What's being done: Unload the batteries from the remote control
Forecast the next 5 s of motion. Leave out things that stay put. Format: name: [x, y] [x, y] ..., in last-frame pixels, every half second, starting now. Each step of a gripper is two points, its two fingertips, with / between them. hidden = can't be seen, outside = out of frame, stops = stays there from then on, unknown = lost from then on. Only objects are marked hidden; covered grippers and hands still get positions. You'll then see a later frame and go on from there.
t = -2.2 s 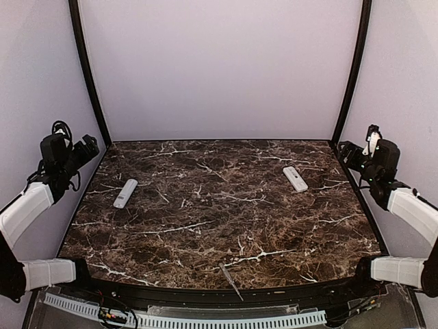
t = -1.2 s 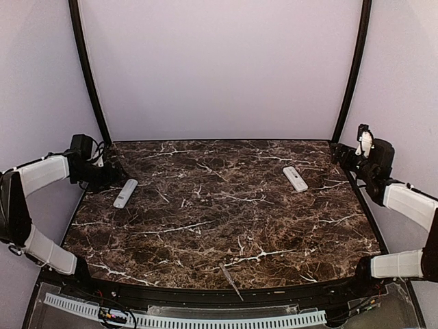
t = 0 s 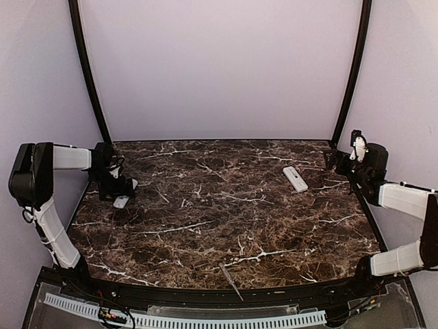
white remote control: [125, 193] [126, 194] [126, 194] [140, 190] [170, 192] [198, 200] [206, 201] [206, 200] [211, 196] [218, 176] [223, 152]
white battery cover: [129, 186] hidden [128, 186] [143, 182] [176, 183] [206, 190] [215, 191] [215, 190] [220, 186] [229, 168] [235, 145]
robot's left gripper: [115, 200]/[135, 196] [120, 200]/[136, 199] [119, 200]/[129, 199] [130, 200]/[140, 200] [162, 196]/[171, 199] [190, 202]/[198, 210] [195, 203]/[202, 211] [195, 200]/[202, 209] [192, 196]/[205, 210] [184, 166]/[198, 164] [201, 165]/[203, 160]
robot's right gripper: [324, 152]/[343, 157] [324, 152]/[343, 157] [324, 152]/[343, 157] [324, 152]/[343, 157] [292, 142]/[308, 147] [232, 168]/[247, 179] [211, 176]/[224, 186] [211, 184]/[217, 189] [213, 184]/[215, 187] [231, 150]/[233, 152] [237, 141]/[237, 142]

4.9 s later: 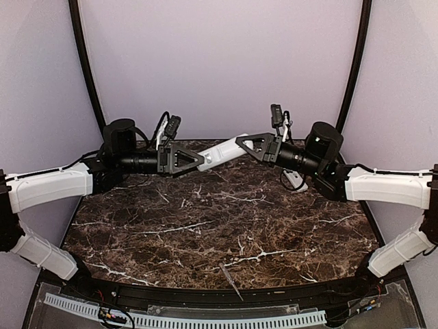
white remote control: [223, 152] [221, 151] [222, 154] [219, 157] [209, 165] [202, 183] [202, 187] stops
white battery cover: [235, 145] [234, 144] [235, 147] [232, 151] [223, 160] [214, 180] [214, 185] [213, 185] [212, 186] [216, 182] [228, 174]
robot's left gripper: [200, 165]/[203, 160] [210, 166]/[210, 163] [212, 160]/[211, 157] [211, 160]/[210, 158] [196, 168]/[196, 166] [191, 185]/[193, 183] [192, 188]/[193, 185] stops
robot's right gripper: [237, 141]/[238, 142] [236, 139]/[236, 140] [237, 142]/[237, 143] [238, 144]/[238, 145] [243, 148]/[251, 156] [229, 169]/[239, 173] [219, 177]/[226, 180] [216, 183]/[223, 186] [215, 185]/[218, 186] [214, 184]/[214, 185] [232, 171]/[232, 171]

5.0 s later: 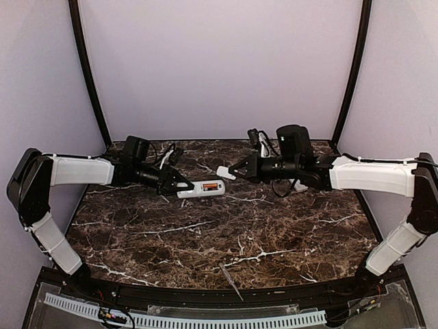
white remote control: [201, 189] [200, 191] [199, 194] [200, 198] [206, 212] [206, 220] [204, 225] stops
white battery cover: [227, 173] [251, 190] [253, 201] [253, 208] [253, 208] [253, 208] [253, 208] [253, 208] hidden hidden [253, 208]
orange and black battery: [210, 186] [209, 188] [208, 191] [210, 195] [216, 211] [216, 220] [212, 222] [211, 223] [211, 223] [211, 223] hidden
robot's left gripper: [191, 190]/[193, 188] [190, 192]/[192, 190] [190, 193]/[192, 191] [191, 196]/[193, 194] [199, 215]/[202, 213] [197, 219]/[201, 217] [186, 221]/[200, 219] [169, 197]/[187, 197] [140, 161]/[159, 158] [142, 163]/[160, 160] [143, 163]/[161, 160]
robot's right gripper: [230, 171]/[230, 171] [252, 192]/[253, 192] [255, 197]/[267, 202] [255, 198]/[272, 203] [254, 199]/[272, 204] [248, 203]/[269, 206] [245, 205]/[268, 206] [246, 202]/[268, 203] [230, 239]/[251, 236] [217, 261]/[235, 255] [214, 273]/[230, 265]

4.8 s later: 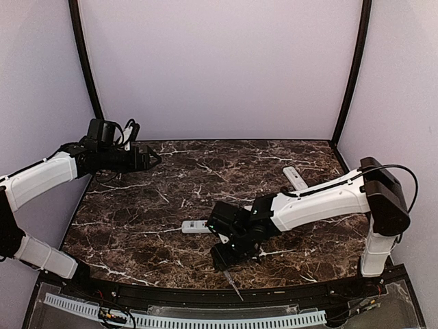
clear-handled screwdriver: [231, 281] [231, 281] [233, 280] [234, 263] [226, 216] [219, 192] [216, 182] [216, 181] [214, 184] [214, 197] [213, 206]
robot's left gripper: [143, 163]/[161, 160] [143, 164]/[161, 160] [144, 165]/[161, 161] [145, 164]/[162, 161] [172, 168]/[183, 169] [203, 186]/[209, 182] [222, 193]/[224, 191] [221, 193]/[222, 193] [214, 203]/[215, 203] [207, 215]/[207, 216] [208, 219]/[209, 221]
robot's right gripper: [215, 268]/[232, 261] [214, 274]/[228, 266] [221, 268]/[227, 265] [225, 257]/[228, 256] [220, 196]/[223, 197] [215, 159]/[217, 160] [215, 157]/[217, 158] [214, 154]/[228, 160] [227, 166]/[245, 169] [226, 181]/[238, 181] [222, 190]/[229, 190]

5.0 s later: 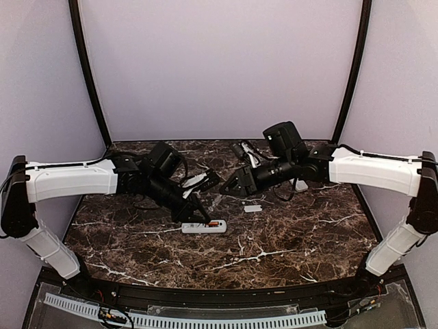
clear-handled screwdriver: [213, 206] [213, 206] [216, 205] [225, 205] [227, 211] [226, 216] [226, 217] [227, 216] [229, 217] stops
robot's left gripper: [208, 220]/[209, 221] [209, 220]/[209, 221] [201, 209]/[210, 222] [170, 213]/[188, 213] [173, 216]/[187, 214] [175, 222]/[187, 221] [178, 225]/[187, 224] [180, 227]/[188, 226] [181, 228]/[188, 227] [181, 228]/[188, 228] [182, 207]/[195, 206]
robot's right gripper: [220, 192]/[227, 192] [215, 196]/[219, 196] [219, 196]/[221, 196] [235, 191]/[237, 191] [232, 203]/[234, 202] [233, 206]/[235, 206] [230, 205]/[233, 205] [231, 205]/[233, 205] [235, 208]/[238, 209] stops

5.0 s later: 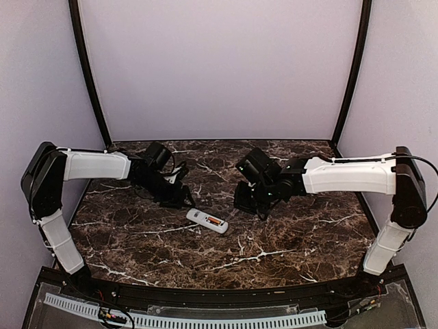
clear-handled screwdriver: [231, 215] [228, 212] [227, 213] [227, 214] [229, 214] [230, 213] [223, 205] [222, 201] [222, 206] [219, 211] [217, 214]
robot's left gripper: [181, 207]/[194, 206] [183, 214]/[196, 213] [185, 215]/[196, 214] [187, 216]/[195, 216] stops
robot's right gripper: [236, 206]/[239, 207] [235, 203]/[238, 204] [234, 204]/[236, 205] [233, 204]/[236, 205] [234, 204]/[236, 206] [235, 204]/[237, 205] [233, 197]/[235, 199] [228, 188]/[231, 190] [230, 194]/[233, 195] [226, 201]/[228, 201] [222, 204]/[225, 205]

